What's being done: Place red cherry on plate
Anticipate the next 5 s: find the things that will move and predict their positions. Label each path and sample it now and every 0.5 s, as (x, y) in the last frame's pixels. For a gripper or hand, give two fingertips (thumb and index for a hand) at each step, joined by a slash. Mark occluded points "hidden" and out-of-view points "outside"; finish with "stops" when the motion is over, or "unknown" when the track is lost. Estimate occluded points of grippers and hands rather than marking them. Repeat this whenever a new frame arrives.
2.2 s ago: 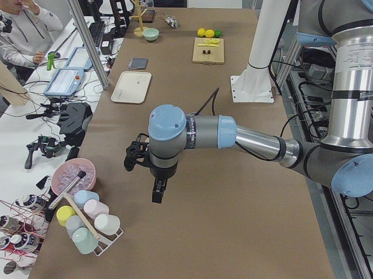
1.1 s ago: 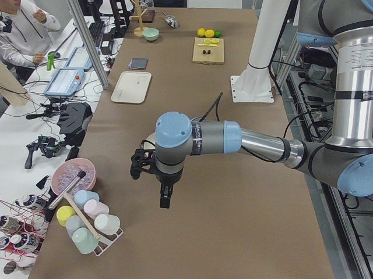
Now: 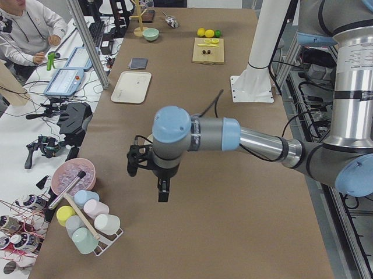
round cream plate: (163, 146) (163, 146) (163, 146) (163, 146) (163, 146) (163, 146) (163, 146) (163, 146) (163, 146) (165, 144) (158, 134)
hand on the left: (43, 53)/(45, 56) (43, 53)/(46, 56) (44, 54)/(46, 57) (44, 54)/(47, 57) (44, 54)/(47, 57) (44, 54)/(47, 57) (44, 54)/(47, 57) (43, 54)/(46, 57) (42, 52)/(44, 54) (34, 41)/(37, 44) (25, 13)/(26, 12)
hand on the right: (50, 39)/(50, 43) (56, 34)/(57, 36) (62, 29)/(64, 30) (68, 25)/(72, 23) stops
robot's left gripper: (162, 198)/(163, 174) (153, 179)/(155, 156) (158, 191)/(161, 167) (157, 182)/(160, 161) (157, 168)/(160, 151) (155, 168)/(158, 153) (158, 167)/(161, 152) (159, 170)/(162, 156) (162, 165)/(162, 160) (162, 161)/(162, 160) (153, 151)/(153, 150)

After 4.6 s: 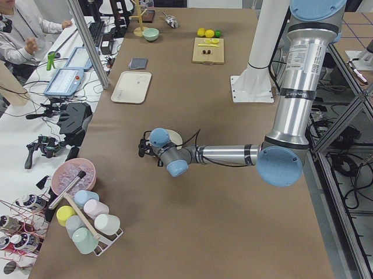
round cream plate: (165, 144) (156, 132) (157, 115) (159, 98) (166, 87) (181, 86) (189, 86) stops
hand on the left: (33, 38)/(36, 42) (24, 7)/(24, 4) (26, 5)/(27, 4) (29, 7)/(32, 8) (31, 11)/(36, 13) (33, 18)/(37, 19) (34, 23)/(38, 23) (35, 24)/(40, 24) (41, 28)/(45, 29) (51, 37)/(55, 37) (54, 39)/(58, 40)
hand on the right: (68, 24)/(72, 23) (68, 24)/(72, 23) (68, 24)/(72, 23) (68, 24)/(72, 23) (68, 24)/(72, 23) (68, 24)/(72, 23) (68, 24)/(72, 23) (68, 24)/(72, 23) (63, 19)/(66, 17) (52, 9)/(55, 6) outside
robot's left gripper: (162, 160)/(162, 159) (151, 148)/(151, 147) (143, 120)/(143, 119) (150, 104)/(150, 104) (173, 98)/(173, 98) (190, 98)/(190, 97) (191, 95)/(191, 94) (189, 96)/(189, 95) (187, 99)/(187, 92) (175, 97)/(175, 85) (158, 108)/(161, 95)

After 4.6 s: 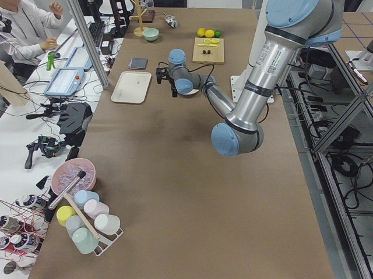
hand on the right: (50, 7)/(52, 4) outside outside outside outside outside (33, 2)/(30, 0) stops
robot's left gripper: (172, 98)/(172, 85) (154, 115)/(159, 101) (154, 157)/(160, 141) (164, 179)/(168, 160) stops
robot's right gripper: outside outside outside outside outside (185, 3)/(185, 0) (187, 25)/(188, 21) (194, 41)/(194, 35) (200, 49)/(199, 43) (201, 54)/(200, 48) (203, 56)/(202, 50)

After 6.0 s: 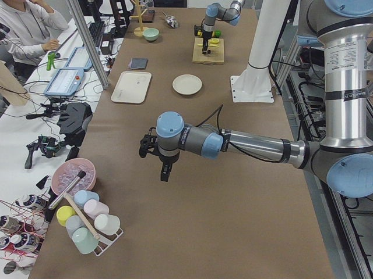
pair of dark red cherries: (206, 52) (202, 50) (198, 48) (194, 47) (193, 54) (193, 67) (193, 73) (193, 76) (192, 79) stops
hand on the right: (32, 2)/(29, 0) (32, 2)/(29, 0) (32, 2)/(29, 0) (32, 2)/(29, 0) (33, 3)/(29, 0) (33, 4)/(30, 2) (33, 9)/(30, 9) (33, 16)/(30, 18) (32, 23)/(30, 28) (39, 32)/(38, 36) (48, 39)/(47, 43)
robot's left gripper: (166, 179)/(171, 160) (166, 179)/(171, 160) (166, 179)/(171, 160) (166, 179)/(171, 161) (166, 179)/(171, 161) (167, 180)/(172, 161) (168, 181)/(173, 162) (168, 181)/(173, 162) (168, 181)/(173, 163) (169, 184)/(173, 165) (169, 187)/(173, 168)
robot's right gripper: (203, 56)/(203, 52) (203, 53)/(202, 51) (196, 51)/(197, 50) (190, 47)/(190, 45) (188, 54)/(188, 53) (189, 69)/(190, 67) (188, 76)/(189, 74) (184, 68)/(186, 61) (179, 39)/(181, 32) (185, 21)/(185, 14) (188, 9)/(189, 3)

